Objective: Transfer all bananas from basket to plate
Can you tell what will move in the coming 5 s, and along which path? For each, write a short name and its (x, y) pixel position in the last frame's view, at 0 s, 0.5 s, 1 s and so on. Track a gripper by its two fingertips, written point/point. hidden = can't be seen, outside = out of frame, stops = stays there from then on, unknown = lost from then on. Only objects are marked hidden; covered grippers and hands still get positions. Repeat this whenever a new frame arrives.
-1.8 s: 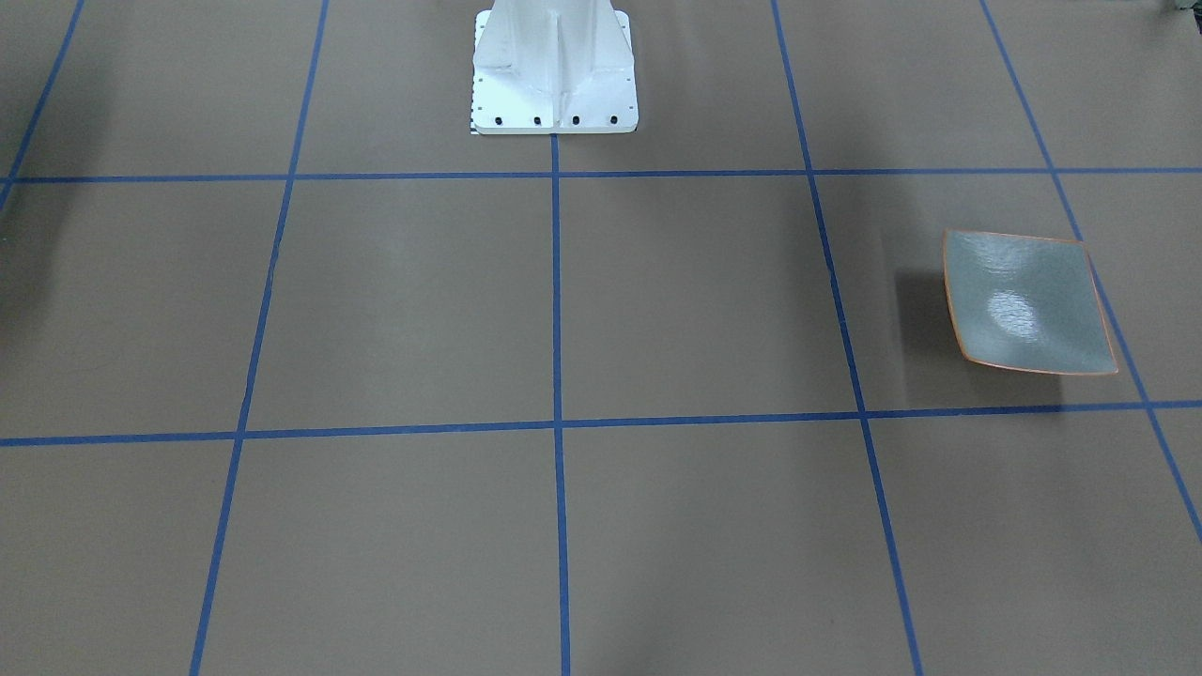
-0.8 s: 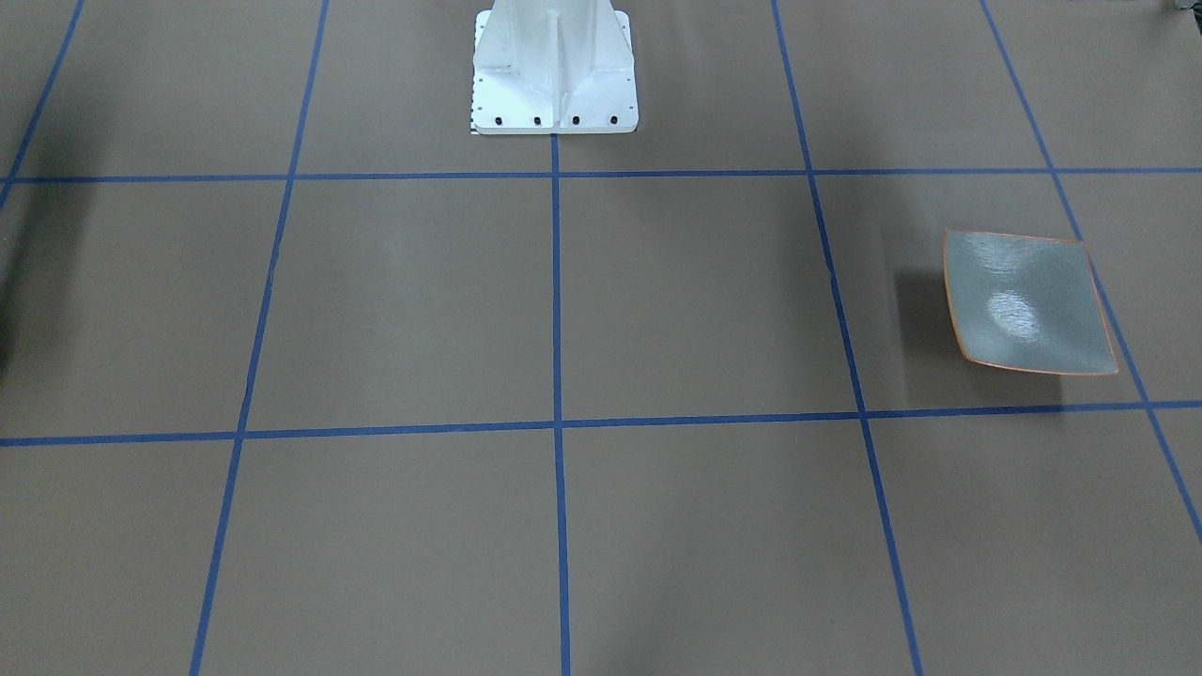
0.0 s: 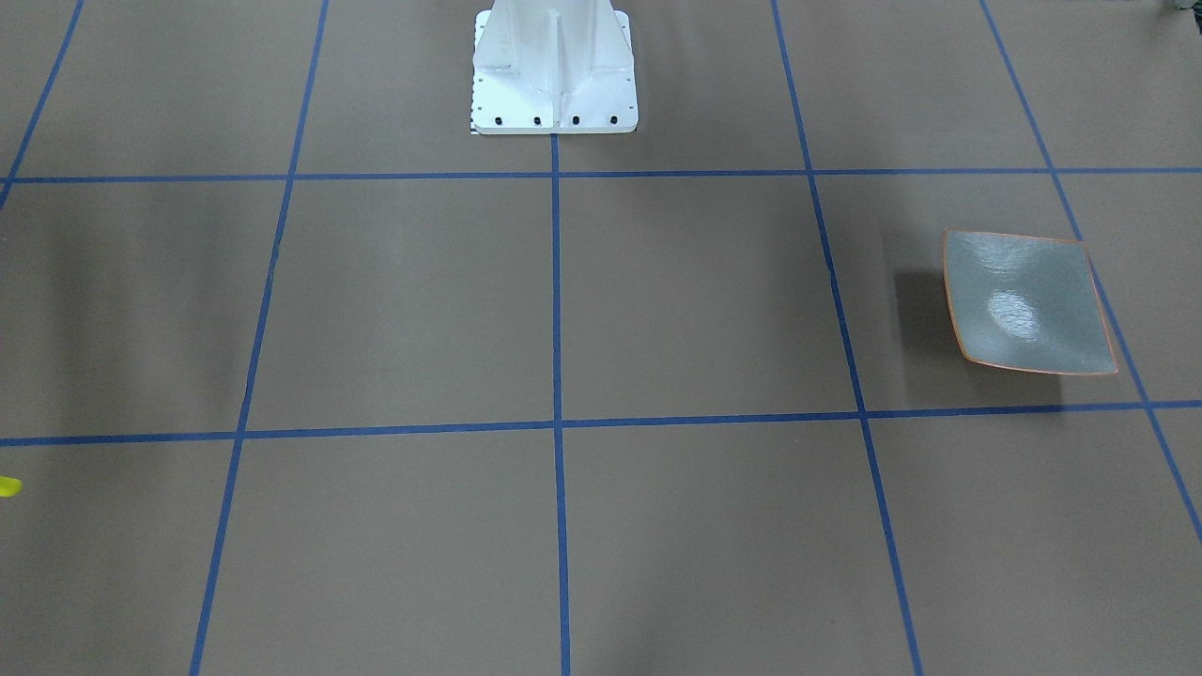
slender bright yellow banana: (2, 484) (176, 413) (348, 342) (493, 290) (570, 255) (615, 226) (660, 198) (670, 190) (677, 185) (682, 180) (671, 175)
robot's left gripper: outside outside/(1197, 234) (1085, 266)/(1031, 239) (972, 240)/(926, 222) (882, 221)/(838, 211) (791, 205)/(751, 198) (726, 184)/(694, 175) (694, 172)/(660, 161) (685, 170)/(651, 157) (663, 173)/(642, 164) (659, 171)/(640, 162)
robot's right gripper: outside (103, 334)/(60, 362) (326, 285)/(290, 312) (483, 237)/(450, 263) (587, 186)/(555, 212) (624, 163)/(593, 189) (643, 147)/(611, 174) (654, 143)/(622, 169) (662, 136)/(630, 163) (664, 131)/(632, 158) (666, 123)/(631, 154)

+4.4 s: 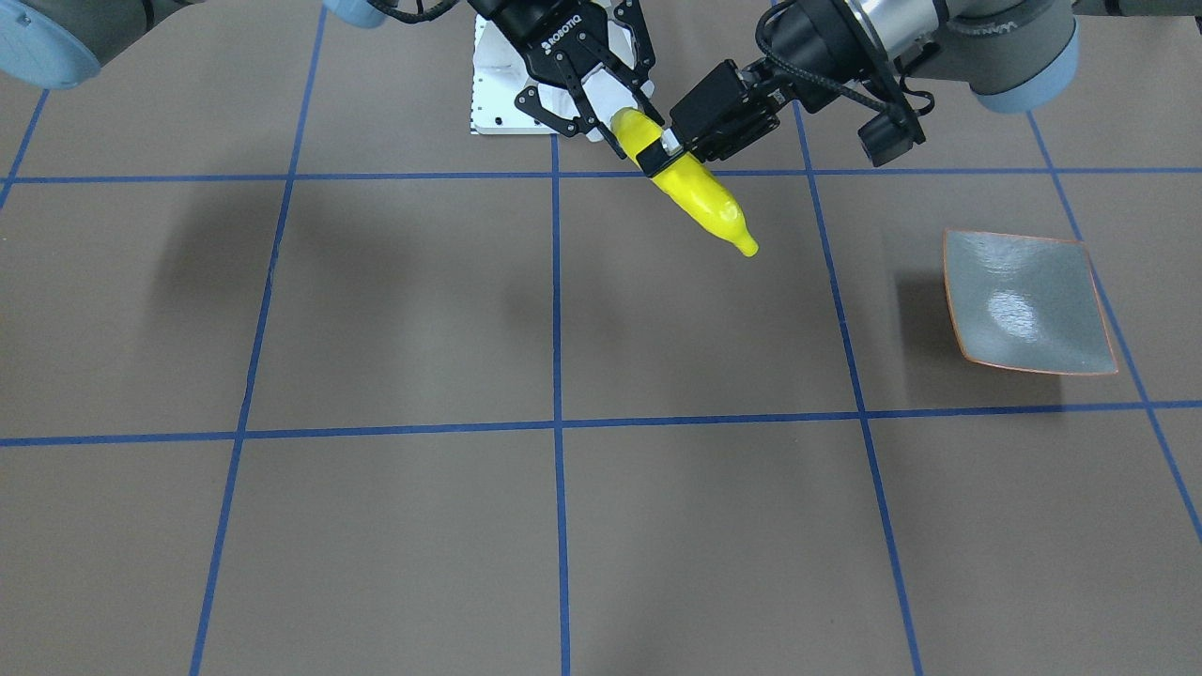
slender bright yellow banana: (684, 180) (673, 175) (664, 172) (679, 185) (732, 198) (803, 209) (897, 225) (954, 248) (985, 274) (1017, 300) (1030, 309)
robot's left gripper: (666, 173)/(642, 164) (659, 171)/(640, 162) (659, 176)/(644, 170) (668, 186)/(653, 181) (705, 203)/(691, 199) (781, 209)/(768, 206) (892, 229)/(877, 227) (981, 259)/(962, 259) (1036, 288)/(1015, 288) (1062, 293)/(1016, 290) (1077, 289)/(1024, 282)
robot's right gripper: (664, 131)/(632, 159) (665, 126)/(632, 155) (673, 91)/(611, 148) (653, 93)/(581, 161) (538, 209)/(457, 266) (338, 323)/(242, 369) (121, 354)/(6, 402) outside outside outside outside

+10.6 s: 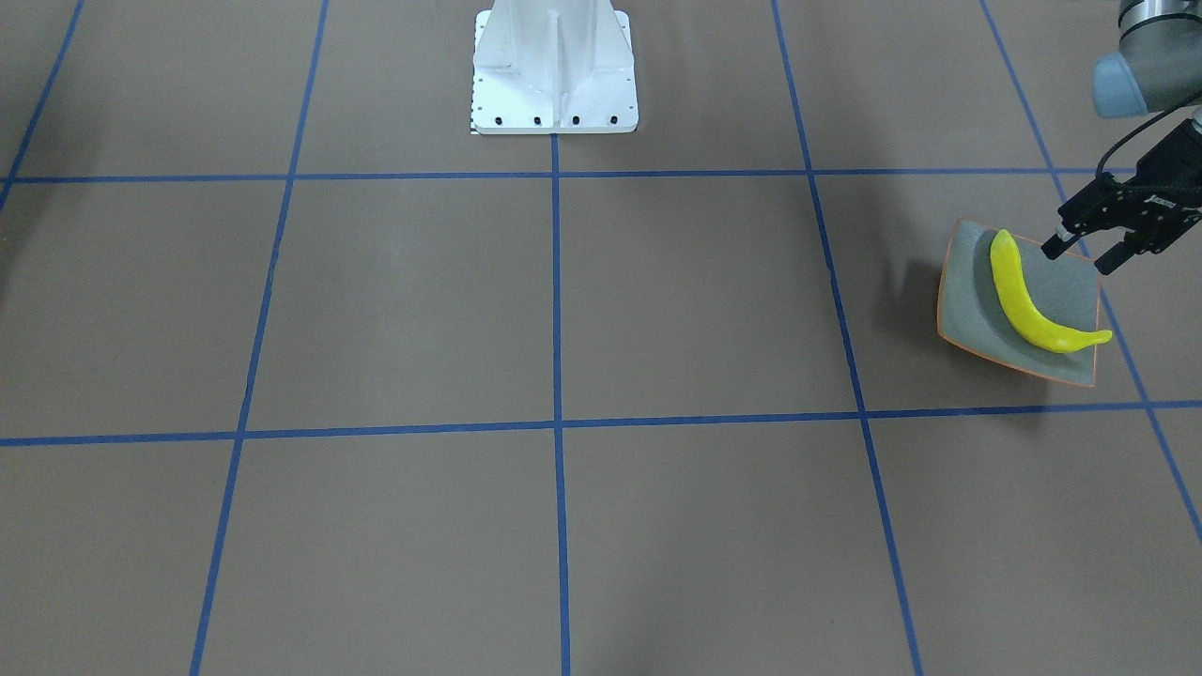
yellow banana with dark tip: hidden hidden hidden hidden hidden (19, 344) (151, 317) (326, 281) (429, 241) (506, 202) (538, 173)
robot's left gripper: (1097, 272)/(1046, 257) (1095, 270)/(1044, 255) (1093, 270)/(1043, 254) (1093, 269)/(1043, 254) (1091, 272)/(1041, 255) (1081, 272)/(1029, 250) (1042, 289)/(985, 251) (912, 265)/(858, 212) (781, 198)/(730, 123) (706, 142)/(666, 52) (654, 120)/(619, 25)
robot's right gripper: outside outside outside outside outside outside (201, 306)/(154, 322) (363, 270)/(320, 282) (466, 225)/(425, 238) (536, 184)/(494, 200) (583, 144)/(541, 162)

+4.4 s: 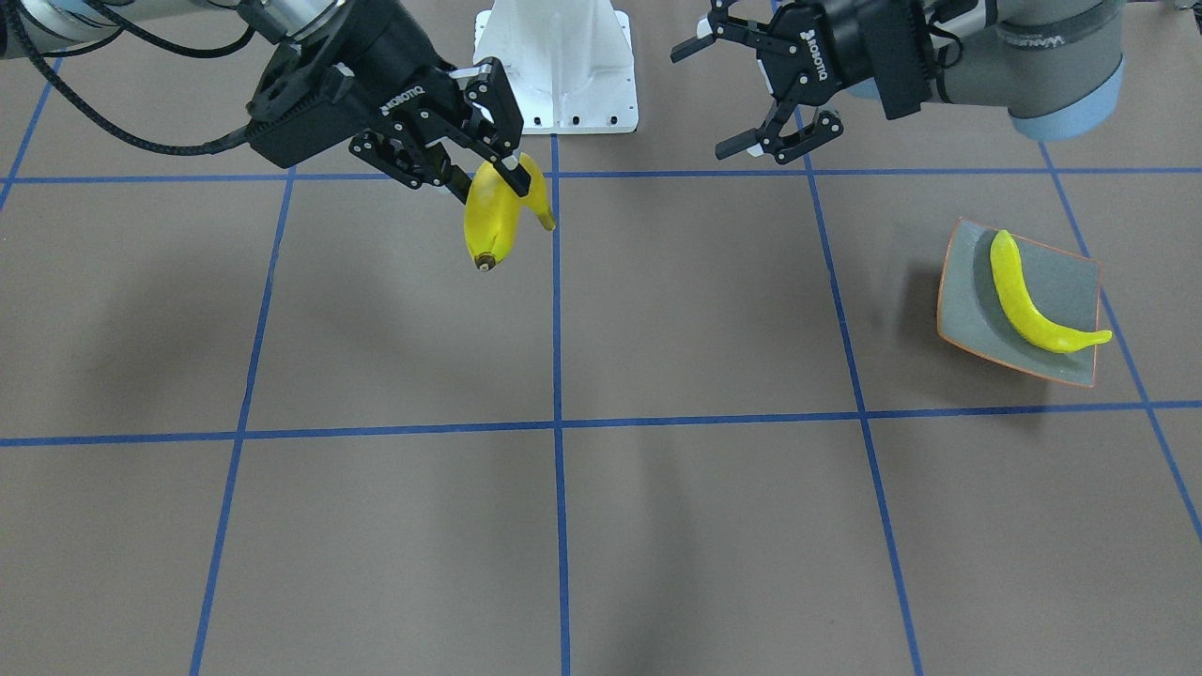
yellow banana with dark tip: (501, 207) (533, 178) (564, 149) (575, 134) (580, 124) (585, 116) (589, 113) (594, 113) (609, 127) (661, 160) (754, 199)
robot's left gripper: (715, 150)/(673, 61) (663, 121)/(628, 26) (626, 120)/(592, 26) (614, 121)/(579, 28) (608, 121)/(573, 28) (595, 115)/(566, 40) (578, 95)/(562, 52) (574, 95)/(559, 52) (586, 107)/(570, 67) (638, 141)/(622, 106) (717, 177)/(700, 149)
robot's right gripper: (527, 190)/(485, 206) (578, 149)/(535, 167) (595, 127)/(553, 147) (601, 109)/(558, 130) (606, 101)/(564, 123) (611, 92)/(570, 115) (613, 89)/(571, 112) (619, 76)/(566, 108) (605, 63)/(524, 115) (493, 168)/(411, 205) (320, 302)/(233, 325)

